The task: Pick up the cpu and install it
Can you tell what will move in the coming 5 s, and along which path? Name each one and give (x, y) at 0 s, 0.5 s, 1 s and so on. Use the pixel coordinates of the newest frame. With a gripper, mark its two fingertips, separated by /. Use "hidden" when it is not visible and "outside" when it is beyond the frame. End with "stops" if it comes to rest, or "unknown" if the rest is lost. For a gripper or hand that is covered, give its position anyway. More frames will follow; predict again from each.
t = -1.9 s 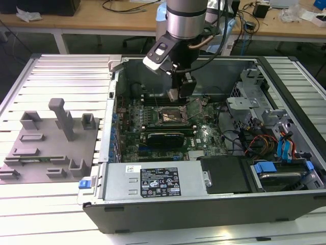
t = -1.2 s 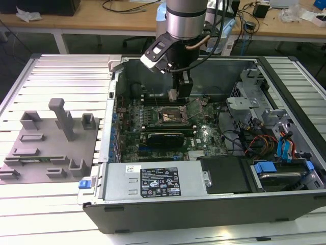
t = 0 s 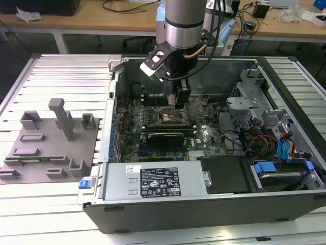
silver square CPU: (176, 101) (175, 102) (175, 103) (175, 104) (175, 105) (174, 106) (174, 106) (174, 107) stops
gripper: (178, 108)/(176, 97) (178, 110)/(176, 98) (178, 110)/(176, 99) (178, 112)/(176, 101) (178, 113)/(175, 102) (177, 114)/(174, 103) (177, 114)/(174, 103) stops

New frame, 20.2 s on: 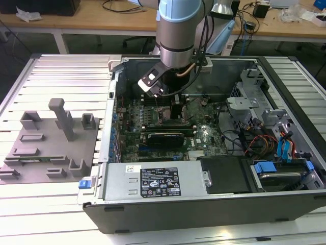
gripper: (174, 118)/(172, 106) (173, 116)/(172, 110) (173, 113)/(173, 113) stops

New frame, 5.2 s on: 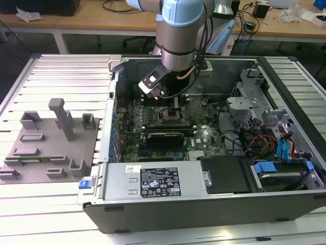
gripper: (171, 115)/(171, 115) (172, 113)/(172, 112) (172, 109)/(172, 109) (173, 104)/(173, 104) (173, 100)/(173, 100) (173, 100)/(173, 100) (174, 100)/(174, 100) (175, 100)/(175, 100) (177, 100)/(177, 100) (181, 100)/(181, 100) (185, 100)/(185, 100)

